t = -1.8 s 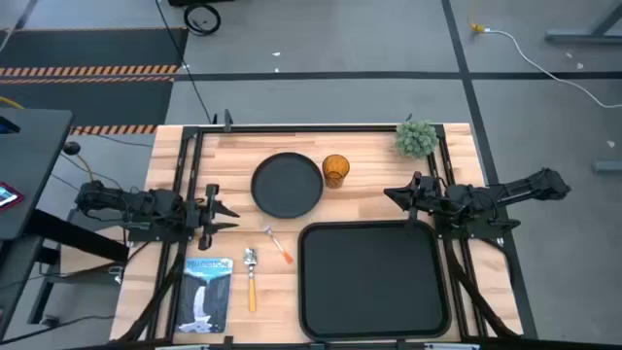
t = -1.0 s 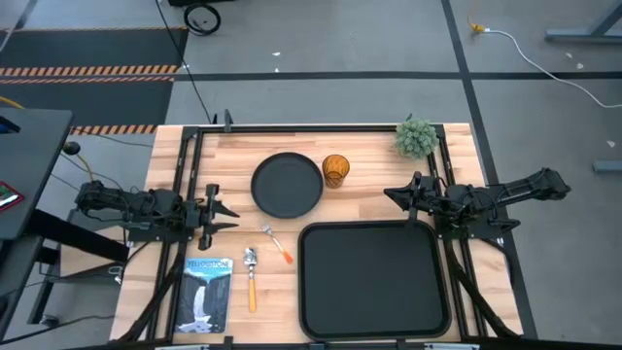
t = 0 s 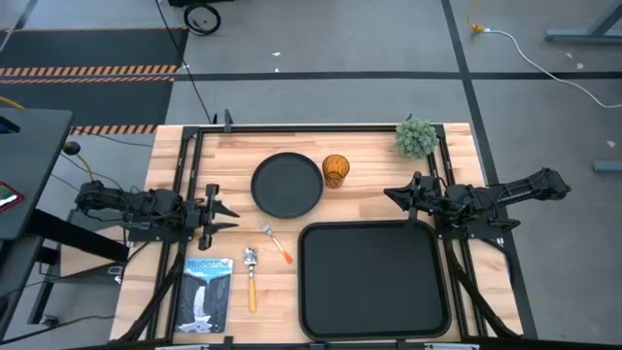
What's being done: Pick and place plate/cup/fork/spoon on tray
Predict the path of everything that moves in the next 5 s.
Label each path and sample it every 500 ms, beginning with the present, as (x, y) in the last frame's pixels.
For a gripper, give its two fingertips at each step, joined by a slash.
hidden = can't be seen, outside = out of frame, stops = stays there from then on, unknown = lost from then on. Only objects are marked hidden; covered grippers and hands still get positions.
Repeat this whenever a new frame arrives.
robot's left gripper: (240, 217)/(239, 225) (239, 212)/(239, 220) (235, 207)/(234, 216) (229, 175)/(231, 182) (228, 173)/(230, 180) (229, 175)/(231, 183) (245, 164)/(249, 169) (268, 155)/(272, 160) (301, 151)/(305, 155) (320, 158)/(323, 162) (322, 156)/(328, 164)
robot's right gripper: (385, 191)/(385, 190) (385, 190)/(385, 189) (386, 210)/(386, 209) (386, 202)/(385, 201) (396, 171)/(396, 170) (390, 185)/(390, 184) (378, 181)/(378, 181) (376, 179)/(376, 178) (387, 171)/(387, 171) (386, 177)/(386, 177) (383, 180)/(383, 180)

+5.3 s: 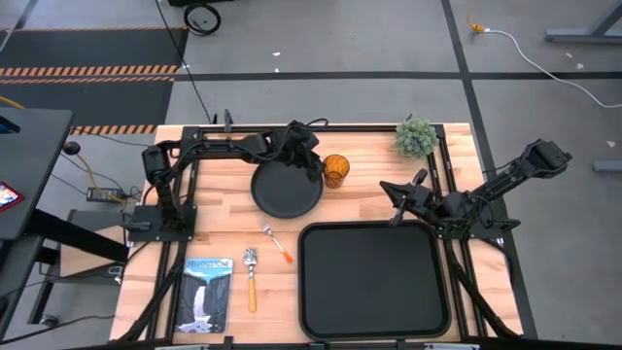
amber glass cup: (335, 171) (335, 171) (335, 171) (335, 171) (335, 171) (335, 172) (335, 175) (335, 178) (338, 182) (348, 198) (357, 239)
robot's left gripper: (320, 158)/(327, 166) (321, 145)/(328, 155) (326, 151)/(331, 159) (322, 154)/(328, 162) (324, 159)/(328, 166) (329, 160)/(330, 162) (328, 160)/(330, 164) (330, 165)/(332, 168) (333, 165)/(334, 166) (346, 183)/(347, 184) (354, 222)/(355, 223)
robot's right gripper: (380, 183)/(381, 183) (378, 181)/(378, 181) (377, 181)/(377, 181) (376, 182)/(376, 182) (376, 183)/(376, 183) (376, 183)/(376, 183) (376, 183)/(376, 183) (376, 183)/(376, 182) (379, 179)/(379, 179) (393, 159)/(393, 159) (378, 170)/(378, 170)

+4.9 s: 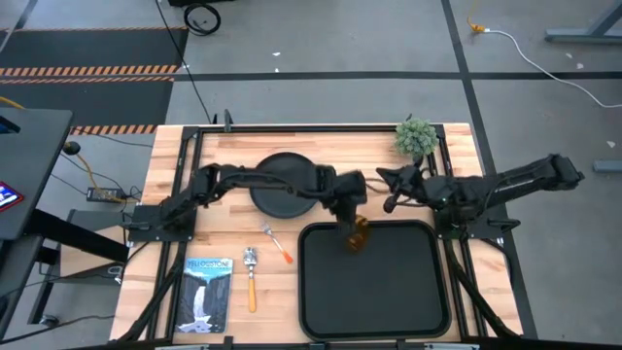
amber glass cup: (357, 234) (358, 250) (360, 254) (360, 256) (360, 257) (360, 257) (364, 256) (381, 255) (393, 252) (406, 255) (408, 253)
robot's left gripper: (355, 216)/(355, 217) (357, 236)/(357, 237) (359, 236)/(360, 242) (363, 241)/(363, 250) (348, 234)/(346, 246) (330, 257)/(327, 268) (349, 262)/(349, 273) (366, 255)/(368, 265) (377, 254)/(380, 264) (388, 258)/(390, 269) (393, 262)/(395, 272)
robot's right gripper: (377, 170)/(377, 170) (382, 183)/(382, 182) (382, 201)/(382, 201) (382, 201)/(382, 201) (381, 198)/(381, 198) (378, 189)/(378, 189) (378, 200)/(378, 200) (384, 222)/(384, 222) (394, 219)/(394, 218) stops

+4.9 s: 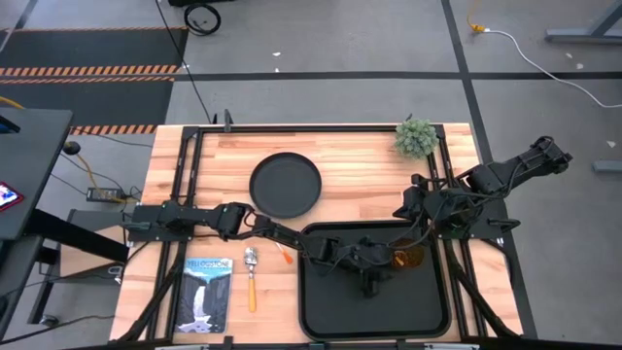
amber glass cup: (407, 254) (410, 250) (412, 245) (415, 241) (416, 238) (417, 235) (418, 232) stops
robot's left gripper: (391, 266)/(393, 276) (395, 245)/(398, 255) (402, 259)/(403, 270) (400, 239)/(403, 249) (402, 256)/(402, 266) (404, 240)/(406, 250) (402, 228)/(404, 238) (401, 224)/(405, 234) (402, 219)/(405, 229) (383, 228)/(386, 236) (347, 213)/(347, 216)
robot's right gripper: (394, 217)/(394, 216) (395, 217)/(395, 216) (395, 217)/(395, 217) (395, 217)/(395, 217) (395, 216)/(395, 216) (394, 216)/(394, 215) (395, 216)/(395, 215) (394, 216)/(393, 215) (393, 215)/(393, 215) (393, 205)/(393, 205) (394, 199)/(394, 199)

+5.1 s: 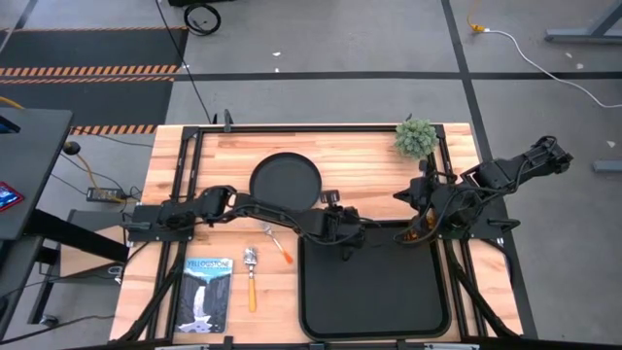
round black plate: (285, 185) (285, 185) (285, 185) (285, 185) (285, 185) (285, 185) (285, 185) (285, 185) (285, 186) (291, 195) (309, 205)
robot's left gripper: (342, 210)/(342, 212) (315, 185)/(315, 185) (278, 170)/(278, 171) (257, 182)/(257, 182) (250, 178)/(250, 178) (250, 172)/(251, 172) (246, 176)/(254, 177) (249, 182)/(257, 183) (252, 186)/(255, 187) (259, 180)/(260, 180) (275, 174)/(276, 174)
robot's right gripper: (394, 198)/(394, 197) (395, 175)/(395, 174) (386, 170)/(386, 169) (383, 172)/(383, 172) (381, 163)/(381, 162) (363, 177)/(363, 177) (355, 184)/(355, 184) (354, 187)/(354, 186) (353, 186)/(353, 185) (353, 186)/(353, 186) (370, 175)/(370, 175)

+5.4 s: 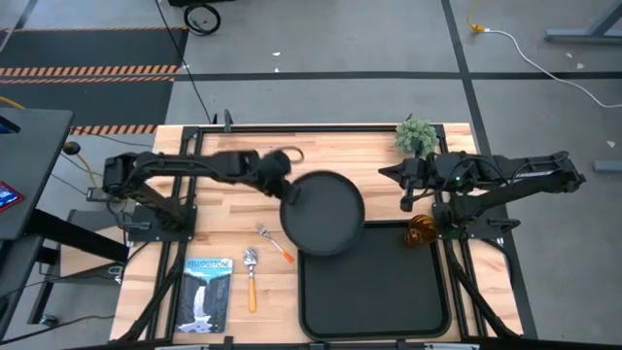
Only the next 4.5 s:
round black plate: (323, 213) (347, 253) (364, 275) (373, 283) (381, 287) (382, 287) (385, 288) (392, 289) stops
robot's left gripper: (290, 192)/(291, 192) (322, 225)/(323, 225) (341, 244)/(342, 244) (355, 246)/(355, 247) (357, 254)/(359, 256) (352, 249)/(357, 257) (339, 276)/(340, 285) (350, 287)/(351, 294) (330, 274)/(331, 279) (294, 251)/(294, 253)
robot's right gripper: (379, 172)/(379, 171) (393, 163)/(393, 163) (396, 162)/(396, 162) (395, 164)/(395, 163) (395, 165)/(395, 165) (395, 165)/(395, 165) (395, 166)/(395, 165) (394, 167)/(395, 166) (394, 167)/(395, 167) (391, 172)/(391, 172)

